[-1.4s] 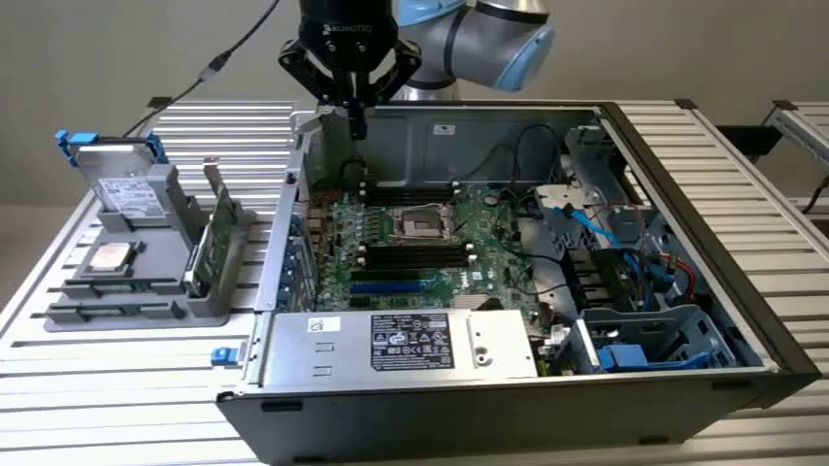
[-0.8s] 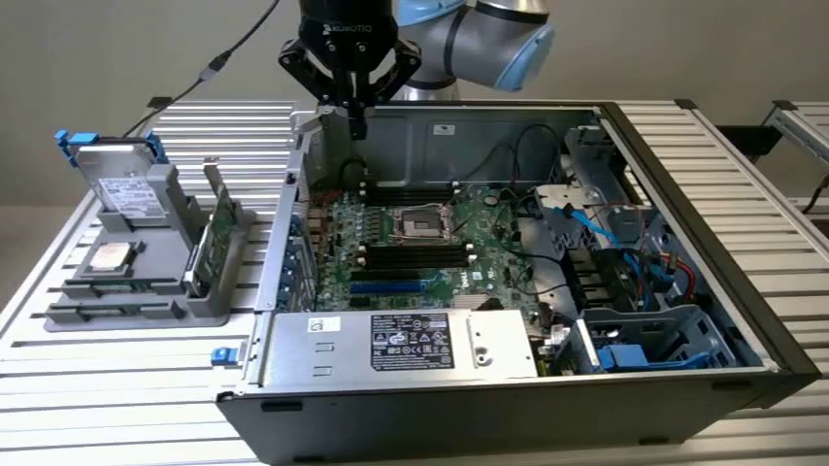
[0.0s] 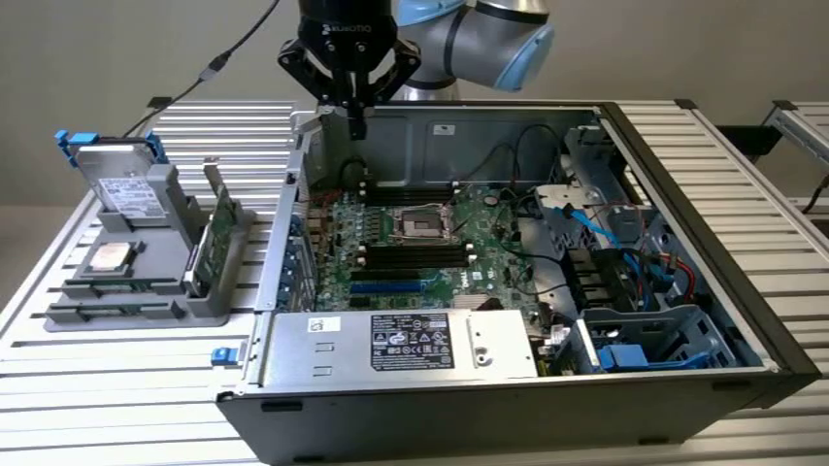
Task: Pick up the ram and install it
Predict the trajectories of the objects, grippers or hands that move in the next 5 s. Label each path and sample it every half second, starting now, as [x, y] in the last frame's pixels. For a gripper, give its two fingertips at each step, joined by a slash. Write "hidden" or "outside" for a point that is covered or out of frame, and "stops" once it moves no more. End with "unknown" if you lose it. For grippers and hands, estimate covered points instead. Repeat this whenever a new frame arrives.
gripper: [358, 132]/[358, 132] [339, 132]/[339, 132] [317, 133]/[317, 133] [295, 133]/[295, 133] [273, 133]/[273, 133] [251, 135]/[251, 135] [229, 139]/[229, 139] [206, 144]/[206, 144] [186, 150]/[185, 150] [166, 156]/[166, 156] [146, 162]/[146, 162]

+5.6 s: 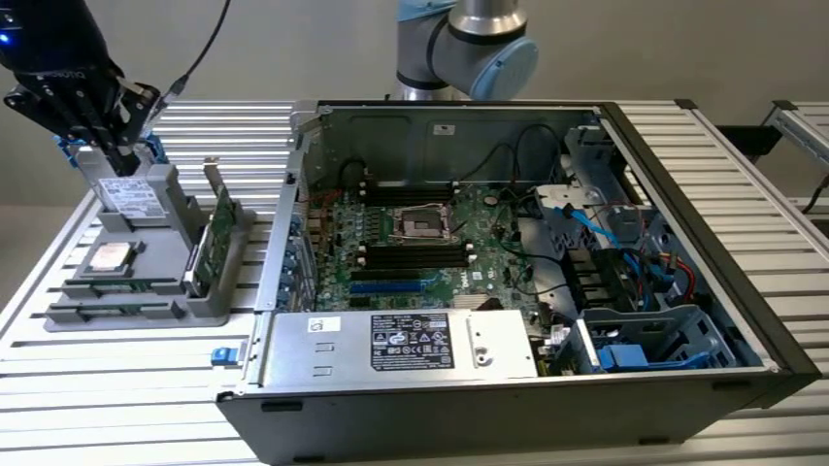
gripper: [129, 167]/[129, 167] [120, 174]/[120, 174] [113, 182]/[112, 182] [105, 190]/[105, 190] [98, 197]/[98, 197] [93, 201]/[93, 201] stops

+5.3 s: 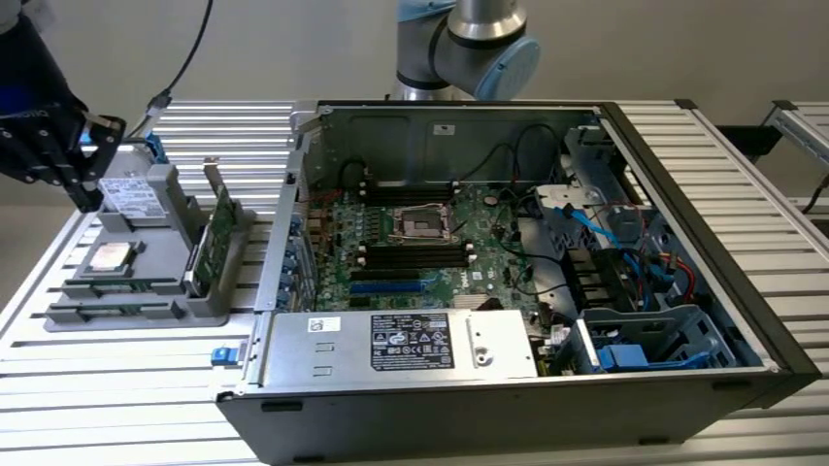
gripper: [92, 203]/[92, 203] [93, 203]/[92, 203] [93, 201]/[93, 201] [92, 202]/[92, 202] [91, 204]/[91, 204] [87, 206]/[86, 206] [82, 209]/[82, 209] [80, 212]/[80, 213] [82, 217]/[81, 217] [84, 223]/[84, 223] [86, 229]/[86, 229]

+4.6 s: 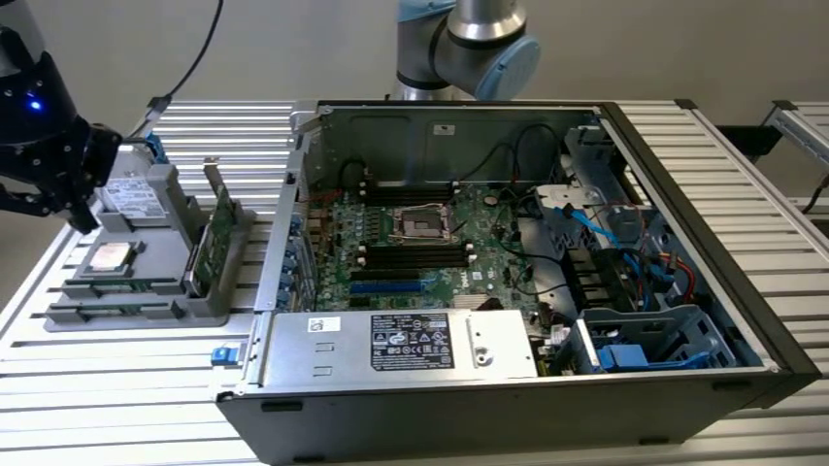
gripper: [84, 224]/[84, 224] [87, 230]/[86, 230] [89, 235]/[89, 235] [92, 241]/[92, 241] [96, 246]/[96, 246] [99, 251]/[99, 251] [101, 254]/[101, 254] [102, 251]/[97, 258] [102, 249]/[88, 268] [97, 257]/[84, 276] [98, 264]/[85, 282]

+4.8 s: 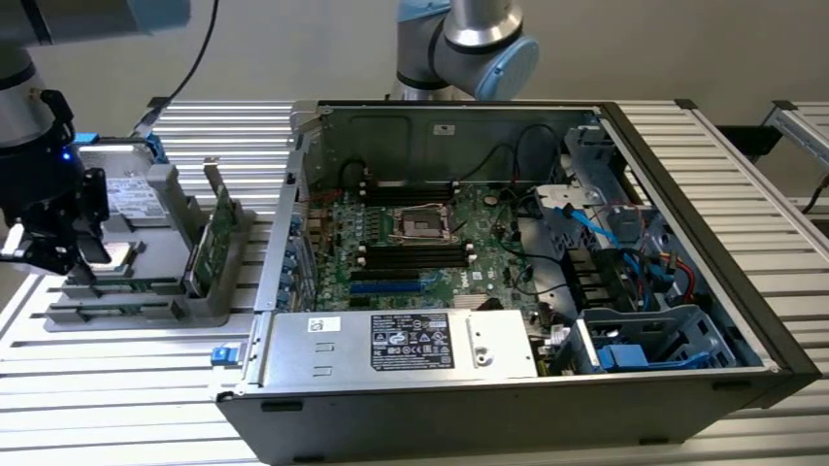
gripper: [97, 261]/[84, 280] [99, 267]/[88, 285] [102, 272]/[93, 291] [105, 277]/[97, 296] [109, 282]/[102, 300] [113, 287]/[106, 305] [116, 291]/[110, 310] [120, 296]/[114, 314] [124, 300]/[118, 318] stops

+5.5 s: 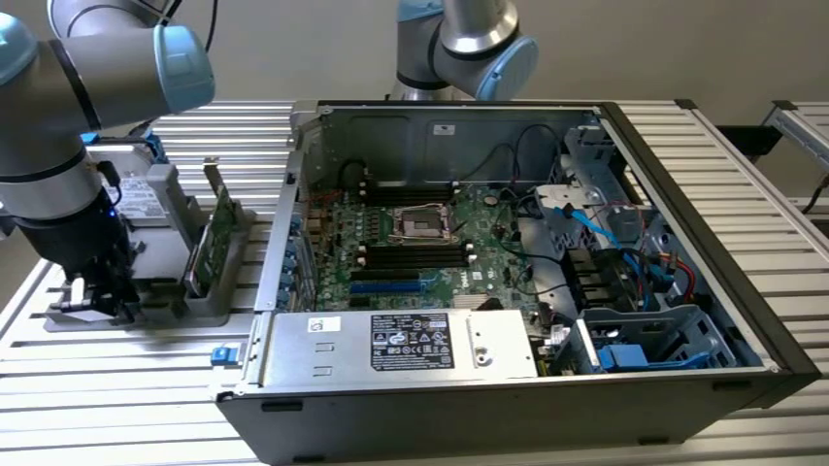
green RAM stick: [113, 311] [113, 311] [113, 312] [113, 312] [113, 312] [111, 310] [109, 308] [105, 302] [100, 296] [96, 291] [92, 285]
gripper: [126, 303]/[121, 321] [126, 305]/[122, 320] [125, 311]/[124, 314] [125, 311]/[124, 314] [125, 311]/[124, 314] [125, 311]/[124, 314] [123, 308]/[122, 312] [121, 306]/[120, 309] [117, 300]/[116, 304] [113, 294]/[112, 297] [108, 285]/[107, 289]

